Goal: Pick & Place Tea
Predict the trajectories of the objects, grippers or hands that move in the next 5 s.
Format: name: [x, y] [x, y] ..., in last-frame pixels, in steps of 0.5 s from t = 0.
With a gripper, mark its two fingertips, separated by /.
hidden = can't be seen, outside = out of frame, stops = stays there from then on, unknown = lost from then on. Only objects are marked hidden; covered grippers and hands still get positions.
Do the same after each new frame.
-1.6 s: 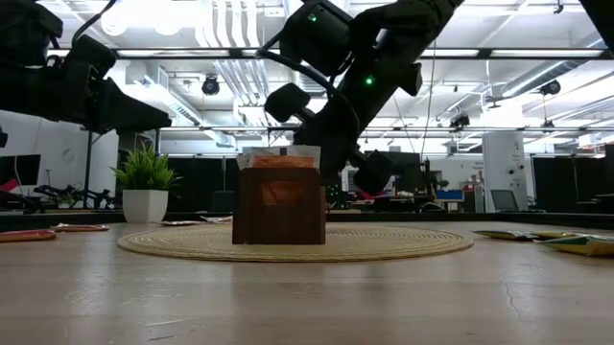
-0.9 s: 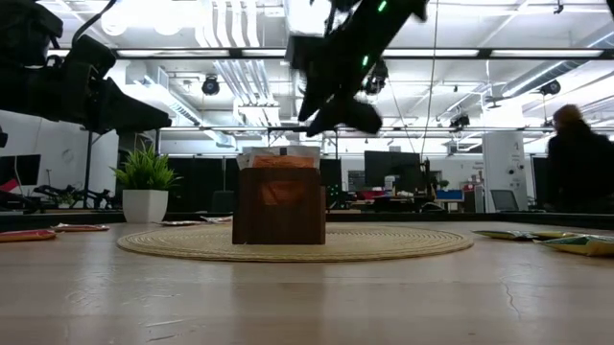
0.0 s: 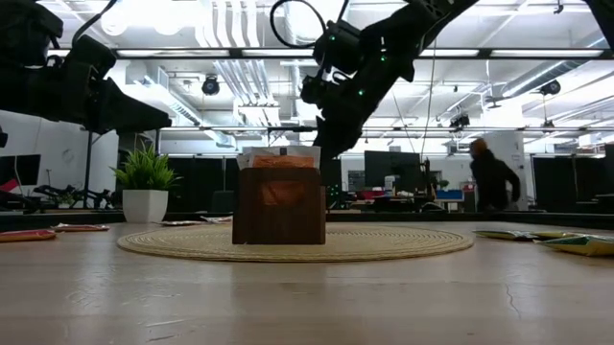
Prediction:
robot's right gripper: [305, 168]/[307, 170] [314, 177]/[316, 178] [310, 175]/[310, 176] [309, 175]/[309, 175] [317, 183]/[317, 183] [309, 178]/[309, 178] [309, 176]/[309, 176] [320, 177]/[318, 175] [369, 188]/[365, 191] [418, 205]/[415, 209] [441, 207]/[436, 211]

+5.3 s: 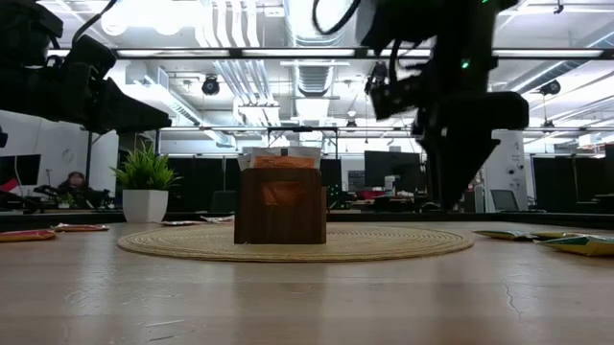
yellow tea packet: [506, 235] [506, 235] [506, 235] [506, 235] [506, 235] [504, 235] [497, 235] [500, 234] [477, 233] [468, 233] [468, 233]
robot's right gripper: [445, 208]/[438, 202] [446, 158]/[442, 155] [468, 127]/[487, 130] [474, 165]/[495, 179] [481, 196]/[508, 207] [509, 244]/[535, 246] [491, 240]/[516, 243] [512, 243]/[513, 243] [455, 192]/[455, 192] [436, 173]/[436, 173] [460, 186]/[458, 186]

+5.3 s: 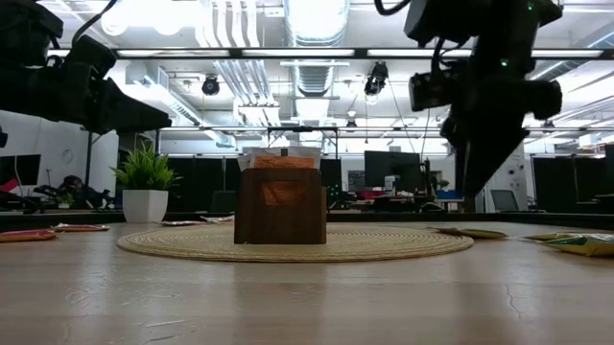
yellow tea packet: [468, 233] [468, 233] [440, 205] [366, 133] [321, 115] [296, 133] hidden hidden hidden hidden hidden
robot's right gripper: [468, 197]/[460, 196] [499, 256]/[485, 245] [455, 211]/[455, 211] [370, 128]/[370, 128] [311, 139]/[312, 138] [289, 165]/[289, 165] [285, 161]/[286, 161] [286, 180]/[287, 180] [296, 185]/[296, 184] [295, 183]/[301, 173] [298, 172]/[303, 162]

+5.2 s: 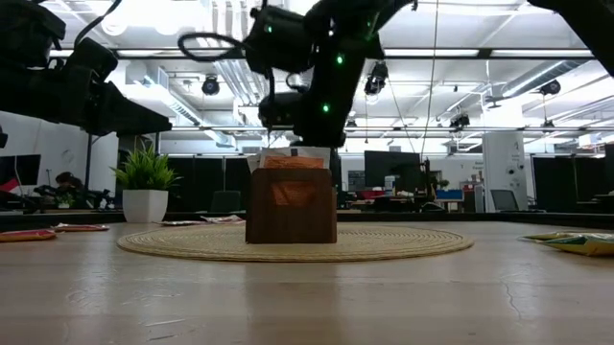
wooden tea box: [291, 205] [297, 205] [304, 205] [309, 205] stops
robot's right gripper: [304, 188]/[307, 177] [310, 193]/[314, 185] [306, 205]/[308, 198] [313, 183]/[315, 179] [359, 158]/[360, 155] [398, 143]/[399, 141] [445, 144]/[447, 143] [479, 140]/[481, 140] [553, 154]/[557, 154] [579, 217]/[590, 207] [563, 253]/[576, 248]

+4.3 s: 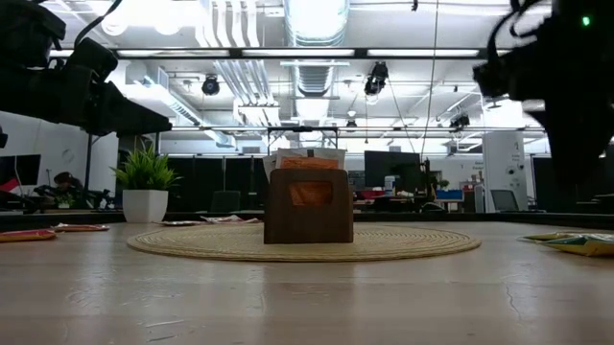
yellow tea packet: [560, 238] [553, 238] [548, 235] [537, 227] [422, 132] [363, 115] [328, 125] [299, 141] hidden hidden hidden
robot's right gripper: [567, 188]/[576, 182] [577, 240]/[588, 231] [565, 260]/[570, 256] [549, 234]/[549, 234] [426, 140]/[426, 140] [371, 125]/[371, 125] [327, 116]/[327, 116] [305, 154]/[305, 153] [301, 171]/[300, 171] [303, 177]/[303, 177] [306, 179]/[303, 176]

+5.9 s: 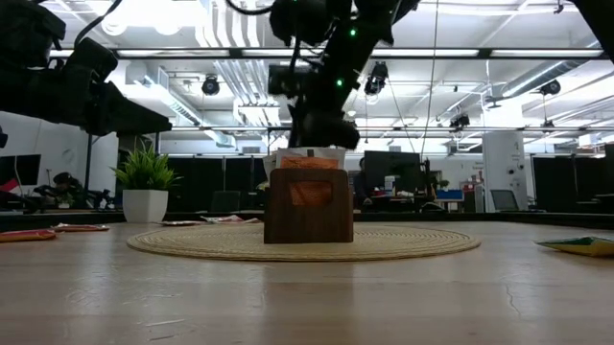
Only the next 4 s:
robot's right gripper: [292, 168]/[289, 159] [294, 164]/[294, 166] [286, 171]/[287, 173] [285, 176]/[285, 177] [282, 176]/[282, 176] [277, 159]/[277, 159] [281, 143]/[281, 143] [289, 139]/[289, 139] [292, 145]/[292, 145]

